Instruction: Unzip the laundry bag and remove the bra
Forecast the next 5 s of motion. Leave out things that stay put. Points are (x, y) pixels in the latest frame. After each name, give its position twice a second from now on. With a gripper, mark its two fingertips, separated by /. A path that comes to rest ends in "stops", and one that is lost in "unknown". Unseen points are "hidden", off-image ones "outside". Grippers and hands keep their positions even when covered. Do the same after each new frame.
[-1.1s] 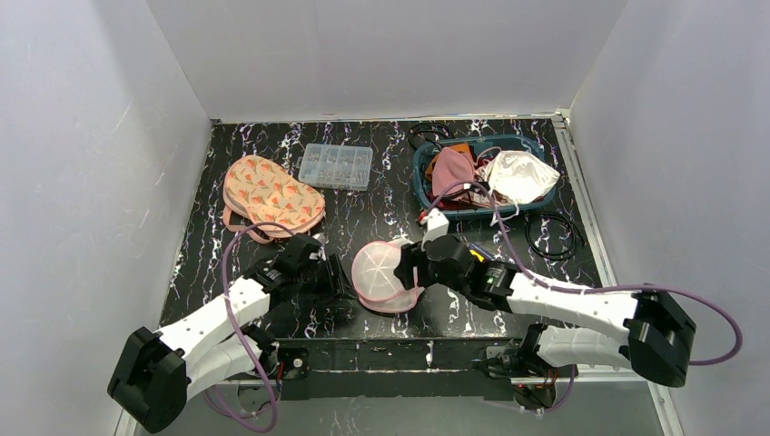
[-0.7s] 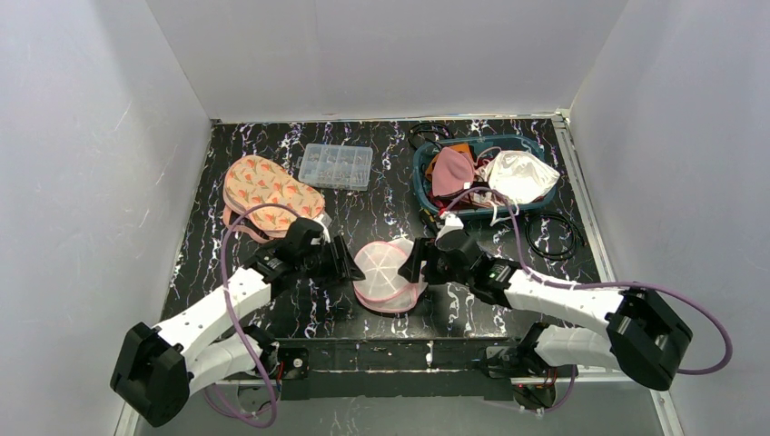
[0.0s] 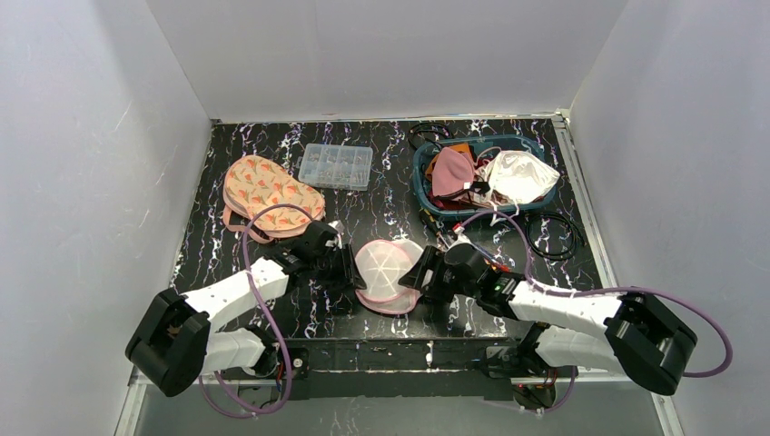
round white mesh laundry bag with pink trim: (389, 276) (392, 271) (391, 273) (397, 279) (395, 281) (391, 282) (392, 288) (391, 297) stops
robot's left gripper: (356, 288)/(365, 286) (363, 295)/(371, 293) (351, 290)/(365, 288) (347, 278)/(371, 278) (364, 283)/(377, 283) (365, 281)/(367, 281) (369, 284)/(370, 284) (361, 298)/(363, 298) (355, 296)/(361, 295) (355, 292)/(365, 291) (369, 310)/(370, 310)
robot's right gripper: (400, 280)/(420, 289) (400, 287)/(409, 292) (408, 286)/(409, 287) (419, 293)/(419, 293) (419, 297)/(419, 297) (418, 290)/(418, 290) (419, 282)/(420, 282) (420, 295)/(420, 295) (417, 282)/(435, 283) (389, 296)/(396, 294) (397, 319)/(402, 317)

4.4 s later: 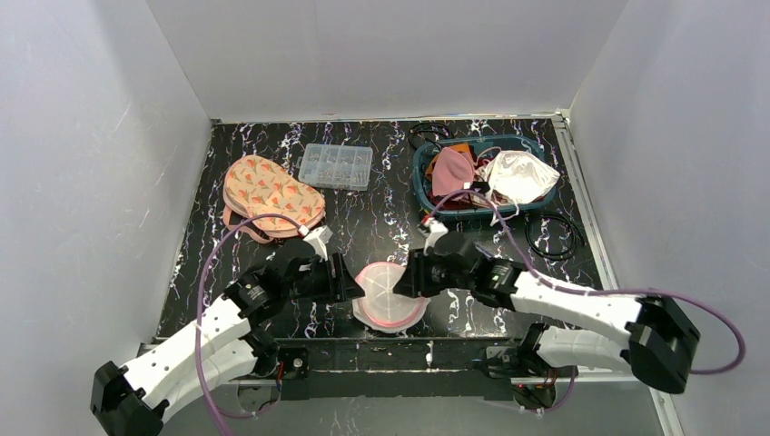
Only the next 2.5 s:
robot's left gripper: (350, 295)/(364, 293) (369, 309)/(371, 308) (362, 308)/(367, 308) (374, 286)/(377, 286) (375, 294)/(377, 293) (327, 267)/(350, 267)
robot's right gripper: (393, 290)/(402, 288) (397, 320)/(402, 318) (389, 316)/(403, 309) (381, 285)/(395, 280) (394, 292)/(409, 290) (421, 263)/(448, 258)

